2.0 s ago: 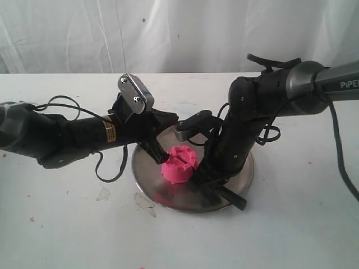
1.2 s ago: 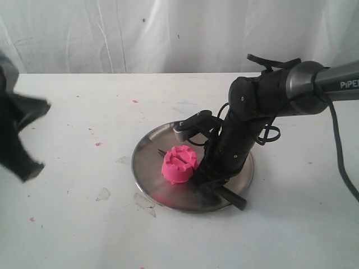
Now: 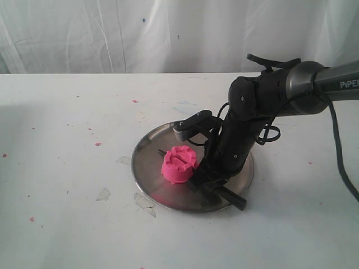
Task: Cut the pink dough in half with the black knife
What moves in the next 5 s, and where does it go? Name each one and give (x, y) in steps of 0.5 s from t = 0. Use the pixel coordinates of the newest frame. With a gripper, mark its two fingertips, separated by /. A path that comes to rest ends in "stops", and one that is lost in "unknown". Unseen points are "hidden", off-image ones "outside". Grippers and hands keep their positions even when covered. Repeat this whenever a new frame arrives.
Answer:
black knife: (203, 179) (203, 179) (210, 175) (218, 170) (210, 178) (205, 177) (224, 121) (247, 128) (255, 137) (240, 148) (231, 151)
pink dough half: (177, 168) (177, 168) (177, 168) (177, 168) (174, 171) (170, 174) stops
pink dough half: (185, 158) (185, 158) (193, 153) (202, 149) stops
robot's right gripper: (207, 191)/(213, 186) (208, 191)/(213, 186) (222, 183)/(228, 178) (224, 181)/(230, 176) (212, 193)/(217, 189) (205, 201)/(210, 196) (227, 134)/(234, 129) (263, 105)/(271, 100) (246, 155)/(253, 154) (233, 159)/(240, 159) (226, 160)/(233, 160)

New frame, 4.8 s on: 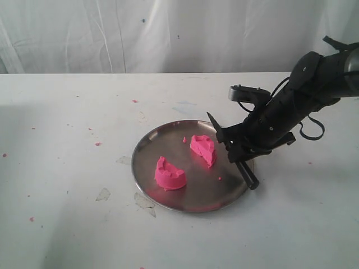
robot's right gripper: (228, 158)/(235, 159) (222, 162)/(231, 162) (218, 161)/(234, 161) (272, 117)/(273, 117) (334, 21)/(334, 21) outside outside outside outside stops

